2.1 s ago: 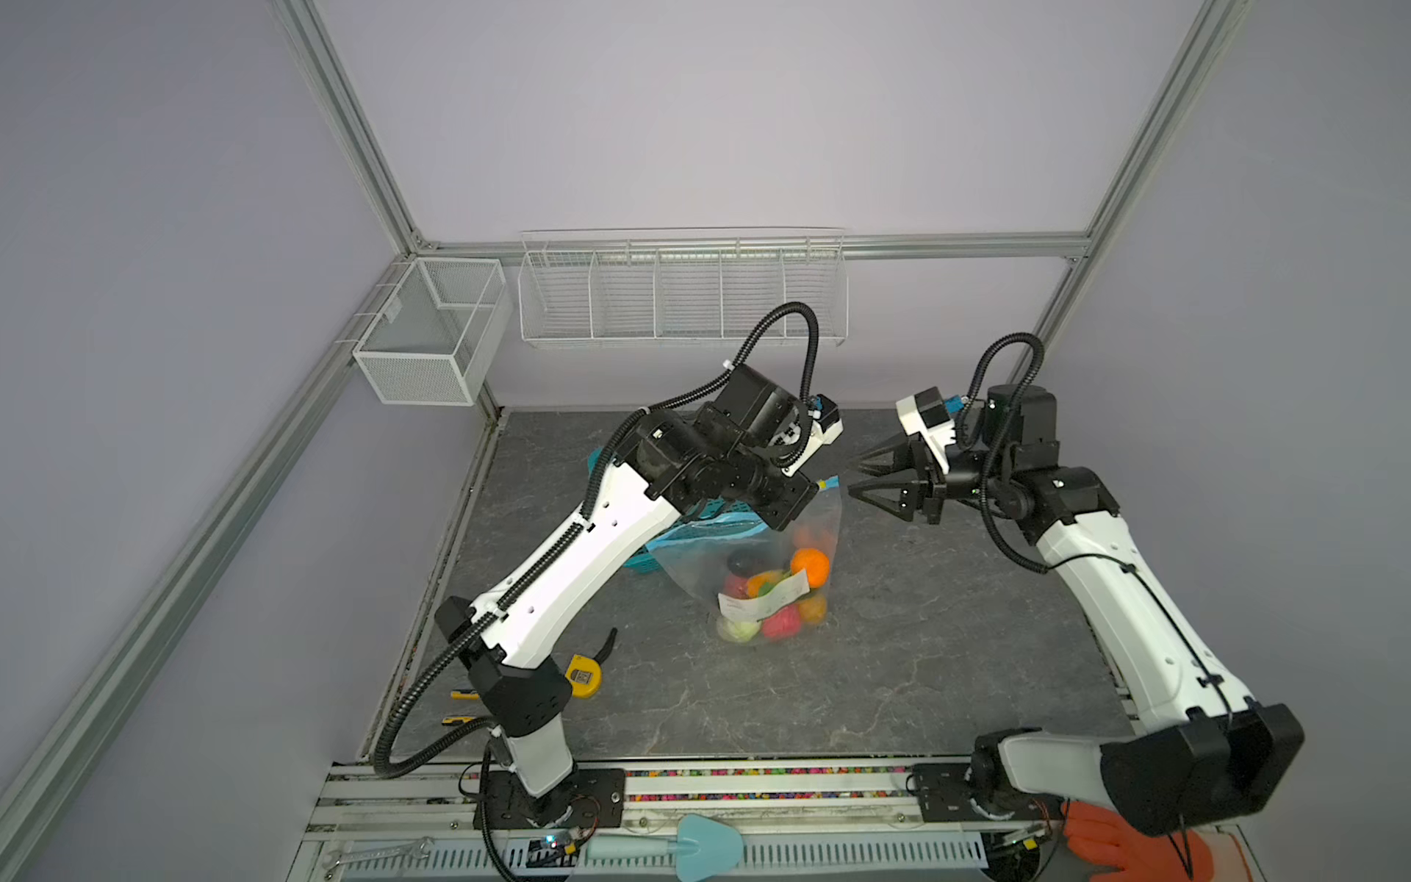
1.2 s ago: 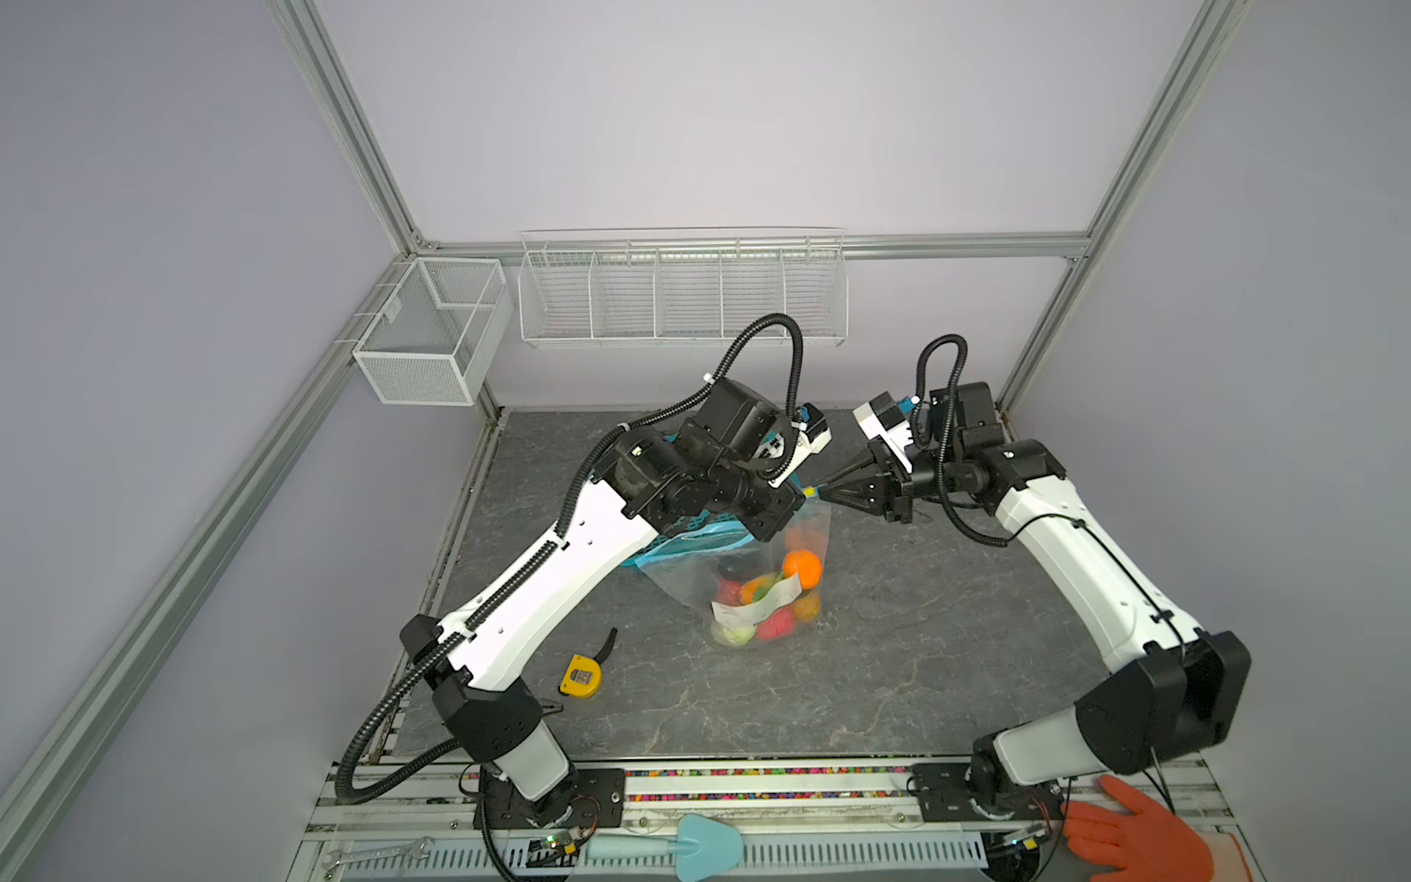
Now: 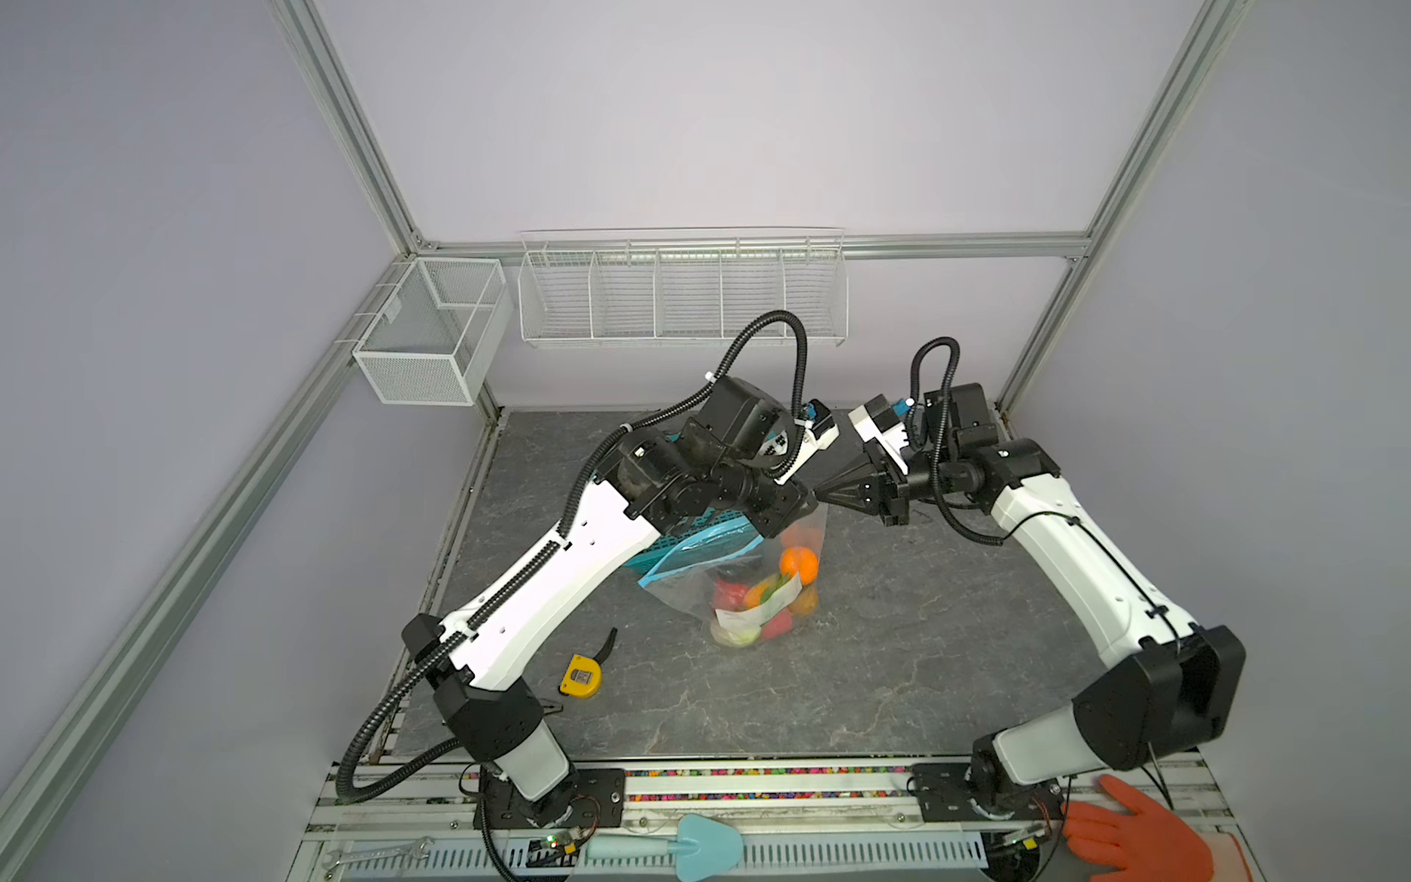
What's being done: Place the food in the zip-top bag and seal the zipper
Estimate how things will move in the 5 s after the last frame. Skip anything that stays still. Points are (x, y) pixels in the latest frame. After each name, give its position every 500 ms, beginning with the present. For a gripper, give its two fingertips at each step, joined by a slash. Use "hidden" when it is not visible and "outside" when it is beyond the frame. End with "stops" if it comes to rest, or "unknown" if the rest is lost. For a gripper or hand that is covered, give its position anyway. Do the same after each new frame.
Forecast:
left gripper: (807, 503)/(802, 496) (807, 501)/(802, 494) (808, 500)/(803, 493) (809, 498)/(805, 491) (809, 496)/(805, 490) (808, 496)/(804, 490) (805, 497)/(801, 491) (792, 507)/(787, 500) (776, 522)/(772, 515) (759, 533)/(755, 526) (743, 541)/(738, 534)
right gripper: (814, 496)/(816, 490) (814, 496)/(816, 490) (815, 494)/(816, 488) (818, 489)/(818, 484) (818, 486)/(818, 482) (819, 482)/(819, 478) (820, 478)/(820, 473) (820, 471)/(820, 467) stops

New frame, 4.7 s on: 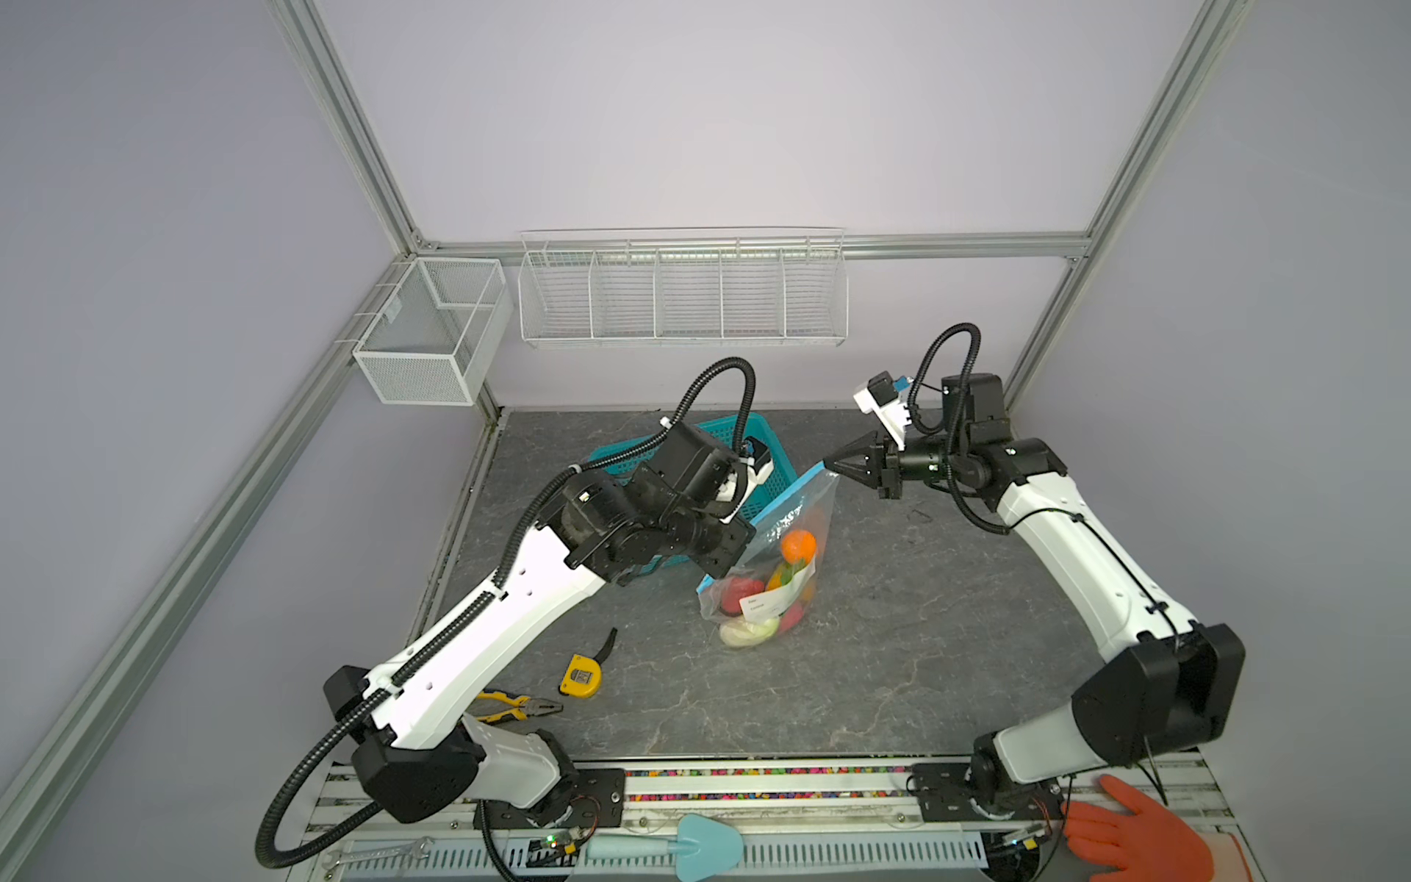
clear zip-top bag with toy food: (772, 564) (772, 560) (772, 558) (773, 556) (777, 550) (792, 530) (802, 518) stops
left gripper: (752, 536)/(747, 529) (736, 545)/(732, 538) (723, 551)/(719, 545) (719, 553)/(715, 546) (718, 553)/(714, 547) (734, 558)/(736, 542) (744, 567)/(751, 542) (720, 590)/(726, 563) (695, 600)/(697, 571) (702, 574)/(698, 547) (703, 538)/(699, 515)
right gripper: (825, 463)/(825, 459) (827, 461)/(827, 456) (829, 459)/(829, 454) (829, 457)/(829, 453) (830, 452)/(830, 448) (839, 446)/(839, 442) (845, 444)/(845, 440) stops

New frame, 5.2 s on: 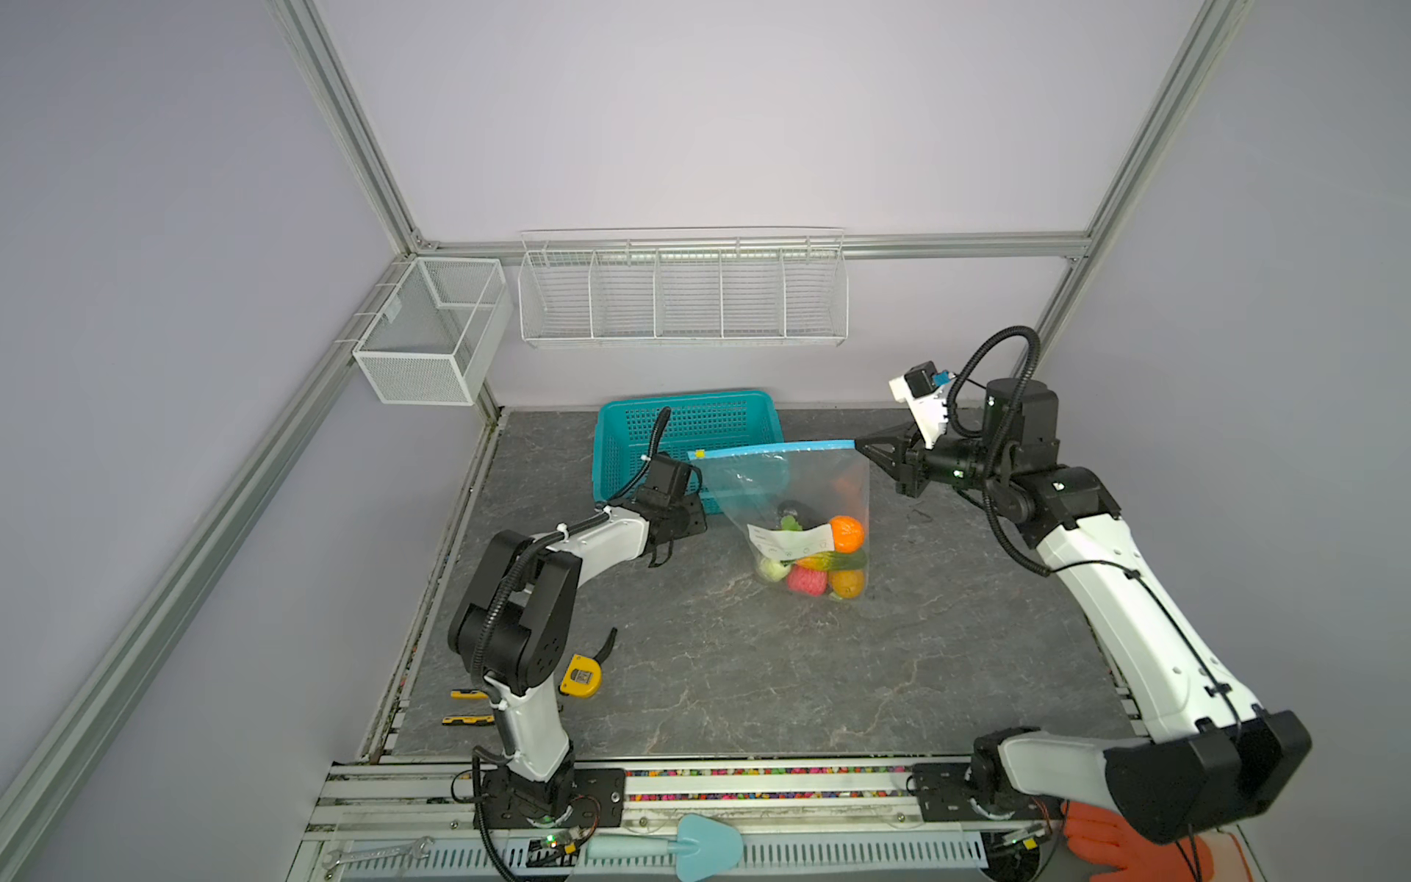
clear zip-top bag with toy food: (796, 514) (797, 512) (798, 512) (798, 512) (796, 512) (794, 512) (810, 528) (858, 589) (900, 552) (918, 535) (924, 534)
left gripper: (703, 523)/(699, 501) (701, 511)/(697, 489) (708, 493)/(706, 473) (719, 485)/(719, 470) (719, 465)/(719, 454) (710, 470)/(710, 463) (710, 485)/(718, 468) (714, 481)/(730, 454) (753, 472)/(762, 452) (755, 472)/(761, 450) (721, 479)/(727, 461)
right gripper: (855, 445)/(855, 441) (853, 445)/(853, 440) (848, 444)/(848, 439) (844, 445)/(844, 441) (844, 445)/(844, 441) (844, 445)/(844, 441) (871, 475)/(871, 469) (919, 534)/(919, 527) (959, 516)/(962, 505) (972, 491)/(975, 478) (971, 470)/(975, 447)

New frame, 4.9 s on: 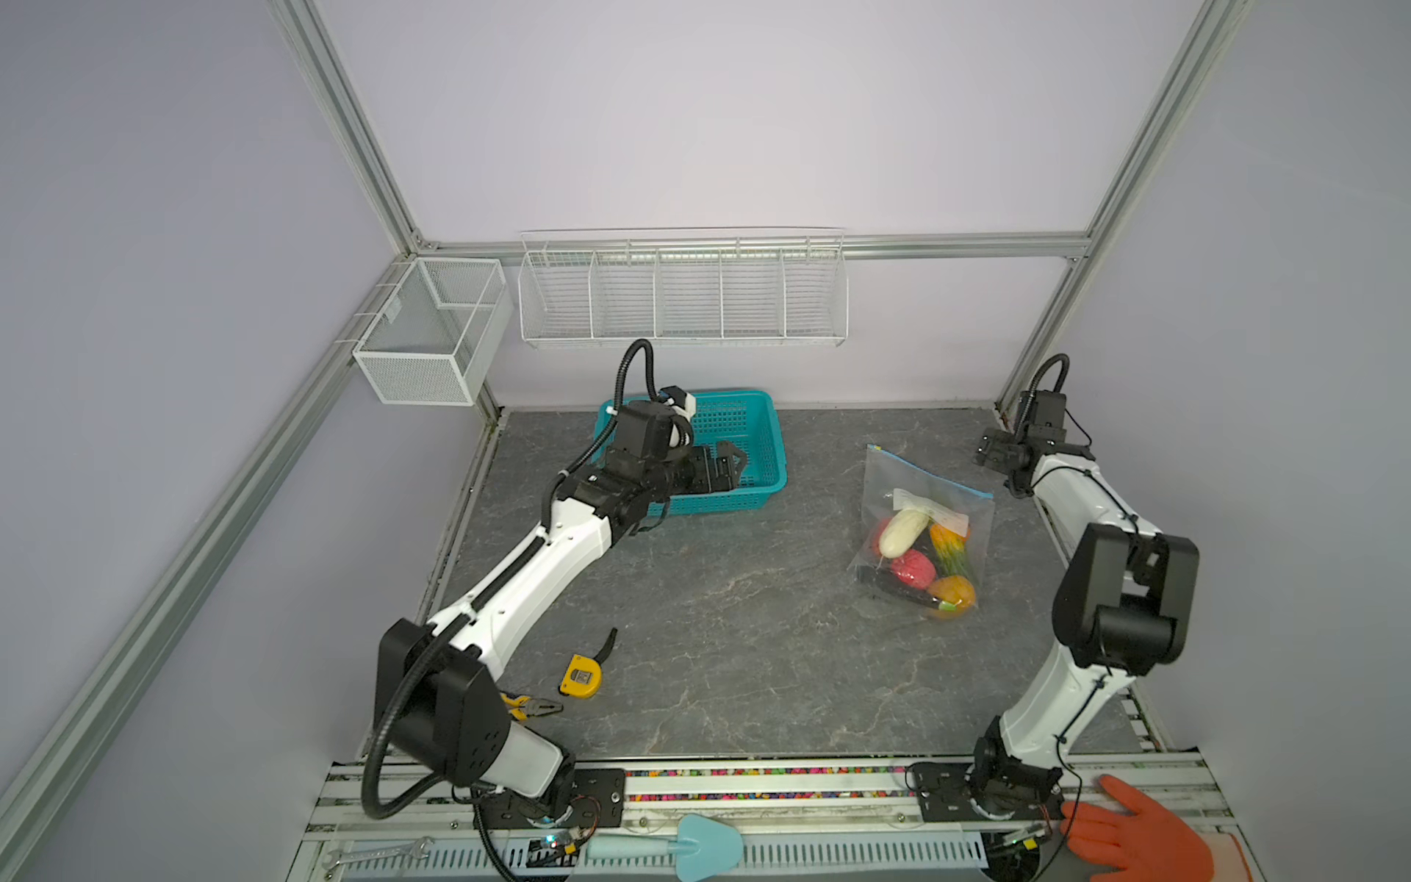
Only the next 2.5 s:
left gripper: (741, 472)/(745, 452) (640, 507)/(656, 499) (562, 535)/(586, 535) (569, 531)/(594, 531) stops
right gripper: (979, 461)/(983, 439) (938, 505)/(942, 478) (904, 543)/(907, 512) (901, 553)/(906, 526) (916, 553)/(921, 529) (913, 553)/(917, 529)

